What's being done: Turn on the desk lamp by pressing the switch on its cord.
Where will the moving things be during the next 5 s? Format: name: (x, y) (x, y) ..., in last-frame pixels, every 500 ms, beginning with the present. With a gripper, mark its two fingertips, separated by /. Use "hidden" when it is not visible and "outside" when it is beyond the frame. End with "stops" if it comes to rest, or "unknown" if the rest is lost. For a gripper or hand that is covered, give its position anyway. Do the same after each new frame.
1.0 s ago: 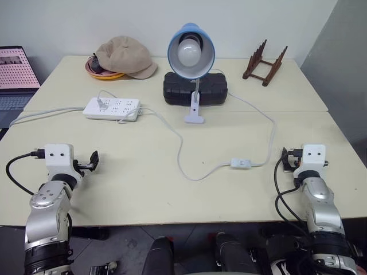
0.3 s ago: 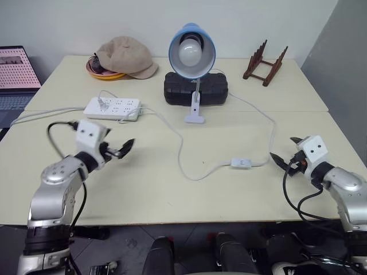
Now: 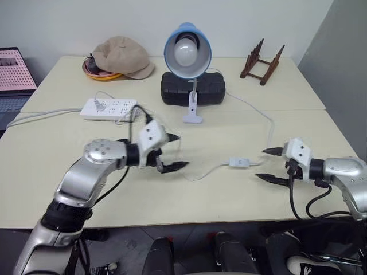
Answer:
white inline cord switch: (239, 163) (241, 162) (240, 160) (219, 140) (211, 140) (209, 144) (208, 143) (208, 144) stops
left gripper: (189, 163)/(180, 137) (198, 177)/(194, 149) (196, 174)/(192, 147) (207, 161)/(195, 155) (209, 147)/(204, 146) (216, 144)/(210, 143) (214, 146)/(209, 145) (212, 147)/(207, 146) (210, 145)/(206, 144) (209, 143)/(204, 143) (199, 153)/(191, 153)
right gripper: (255, 174)/(262, 151) (239, 173)/(242, 153) (241, 166)/(243, 156) (220, 147)/(222, 136) (212, 147)/(216, 136) (210, 151)/(213, 139) (210, 150)/(212, 139) (209, 150)/(212, 139) (209, 151)/(212, 140) stops

